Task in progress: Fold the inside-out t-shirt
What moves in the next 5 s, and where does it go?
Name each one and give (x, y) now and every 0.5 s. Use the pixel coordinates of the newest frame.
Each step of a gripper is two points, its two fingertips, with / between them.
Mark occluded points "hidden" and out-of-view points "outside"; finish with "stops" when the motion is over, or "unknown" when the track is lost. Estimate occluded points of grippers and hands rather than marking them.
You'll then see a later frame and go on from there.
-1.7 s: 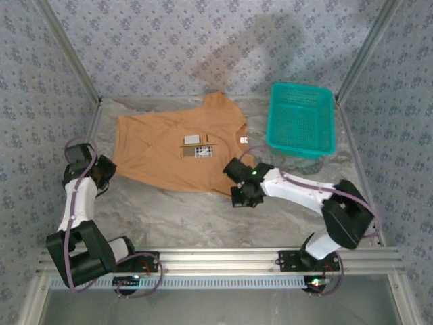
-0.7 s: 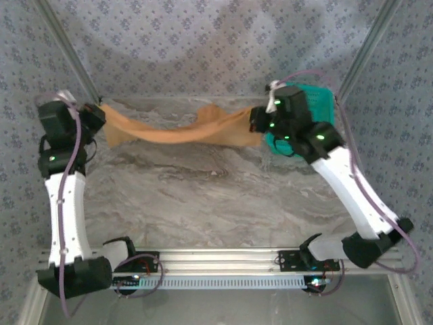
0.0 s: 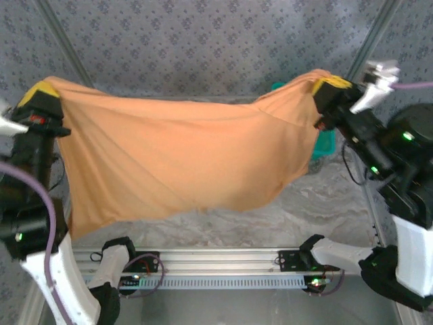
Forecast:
orange t-shirt: (179, 152) (189, 171) (193, 178) (191, 172) (186, 158) (182, 151) stops
robot's left gripper: (44, 82)/(44, 82) (116, 122)/(117, 121) (119, 134)/(130, 124) (143, 159)/(154, 148) (139, 131)/(148, 119) (129, 145)/(144, 131) (154, 177)/(160, 173) (184, 207)/(188, 205) (188, 216)/(192, 215) (185, 210)/(185, 210) (179, 219)/(182, 217)
robot's right gripper: (317, 77)/(317, 77) (247, 82)/(249, 81) (226, 119)/(243, 120) (226, 149)/(243, 151) (223, 124)/(237, 127) (226, 135)/(235, 136) (211, 200)/(217, 198) (224, 178)/(230, 178) (223, 176)/(229, 176) (230, 165)/(234, 165) (225, 169)/(234, 169)

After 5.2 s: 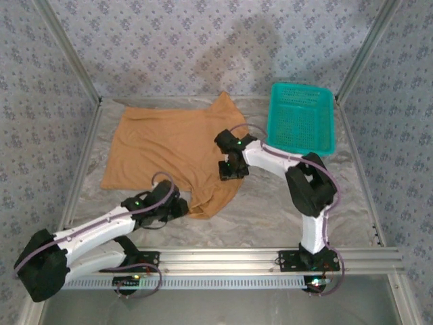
orange t-shirt: (181, 151) (181, 151) (181, 151) (184, 155) (182, 152) (181, 151) (188, 154) (197, 158) (202, 160) stops
robot's left gripper: (179, 210)/(185, 208) (161, 172)/(165, 168) (150, 151)/(152, 148) (143, 148)/(144, 147) (145, 147)/(145, 146) (146, 150)/(147, 149) (140, 155)/(141, 154) (136, 171)/(137, 170) (137, 182)/(138, 181) (130, 191)/(131, 189) (123, 193)/(132, 182)
robot's right gripper: (225, 178)/(232, 178) (208, 204)/(215, 202) (209, 210)/(210, 209) (228, 226)/(228, 226) (232, 233)/(238, 229) (214, 193)/(220, 192) (222, 181)/(227, 182) (250, 185)/(258, 184) (230, 205)/(238, 204) (247, 223)/(248, 223) (254, 215)/(254, 215)

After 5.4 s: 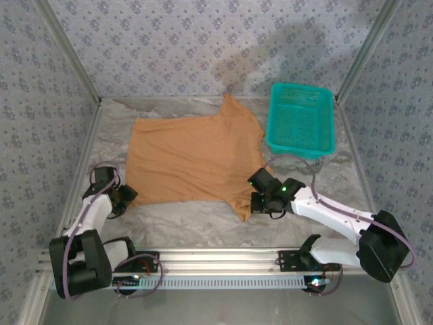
orange t-shirt: (202, 160) (205, 162) (208, 163) (207, 161) (206, 158) (206, 157) (204, 160) (199, 167) (199, 167) (198, 167) (194, 166)
robot's left gripper: (124, 205)/(132, 196) (126, 203)/(126, 203) (119, 185)/(119, 185) (125, 175)/(125, 175) (128, 166)/(130, 164) (143, 163)/(154, 154) (135, 183)/(143, 171) (138, 182)/(148, 171) (137, 182)/(148, 172) (137, 182)/(149, 173) (141, 185)/(152, 176)
robot's right gripper: (258, 206)/(258, 206) (261, 205)/(262, 205) (271, 211)/(271, 211) (263, 166)/(263, 166) (255, 148)/(255, 148) (248, 157)/(255, 158) (257, 189)/(260, 190) (251, 184)/(257, 184) (228, 166)/(237, 166) (229, 162)/(229, 162) (209, 139)/(220, 137)

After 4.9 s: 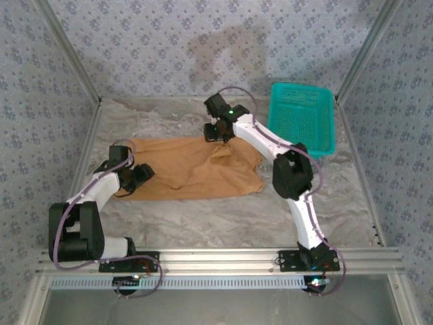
orange t-shirt: (194, 167) (194, 165) (194, 165) (194, 165) (196, 169) (198, 174) (195, 175) (190, 174) (187, 173) stops
robot's left gripper: (140, 184)/(151, 175) (141, 185)/(152, 176) (138, 187)/(149, 178) (138, 188)/(148, 179) (133, 184)/(142, 173) (136, 186)/(147, 176) (139, 182)/(150, 172) (133, 188)/(144, 178) (122, 164)/(137, 149) (121, 142)/(131, 133) (121, 144)/(132, 135)
robot's right gripper: (210, 137)/(219, 136) (232, 165)/(239, 165) (249, 184)/(260, 185) (250, 185)/(261, 187) (265, 198)/(265, 198) (255, 204)/(268, 206) (249, 174)/(255, 175) (247, 158)/(253, 158) (216, 152)/(228, 151) (225, 122)/(238, 123) (225, 125)/(237, 127)

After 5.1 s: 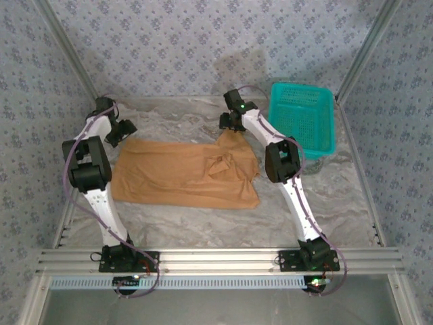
robot's left gripper: (121, 142)/(133, 132) (130, 139)/(131, 139) (132, 133)/(132, 133) (122, 130)/(122, 130) (117, 151)/(117, 151) (119, 177)/(122, 174) (125, 166)/(133, 160) (127, 168)/(134, 163) (128, 168)/(134, 164) (132, 168)/(138, 164) (133, 167)/(138, 163)
robot's right gripper: (225, 125)/(237, 126) (230, 126)/(233, 126) (230, 120)/(230, 120) (233, 124)/(233, 124) (243, 155)/(243, 155) (240, 187)/(248, 186) (225, 177)/(236, 175) (225, 185)/(232, 182) (227, 179)/(227, 179) (231, 167)/(231, 167) (230, 168)/(235, 166)

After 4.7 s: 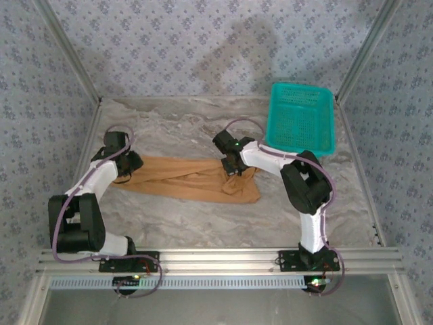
robot's left gripper: (132, 166)/(138, 162) (134, 168)/(139, 165) (133, 172)/(138, 168) (132, 172)/(137, 169) (132, 172)/(137, 169) (134, 172)/(138, 169) (134, 172)/(137, 169) (132, 172)/(134, 169) (126, 164)/(133, 157) (128, 160)/(134, 154) (119, 165)/(126, 160)
robot's right gripper: (236, 167)/(238, 167) (225, 171)/(228, 170) (224, 178)/(231, 176) (228, 177)/(228, 177) (219, 183)/(221, 182) (221, 194)/(229, 190) (234, 199)/(235, 198) (254, 190)/(254, 190) (252, 184)/(265, 182) (248, 169)/(257, 170) (250, 165)/(250, 165)

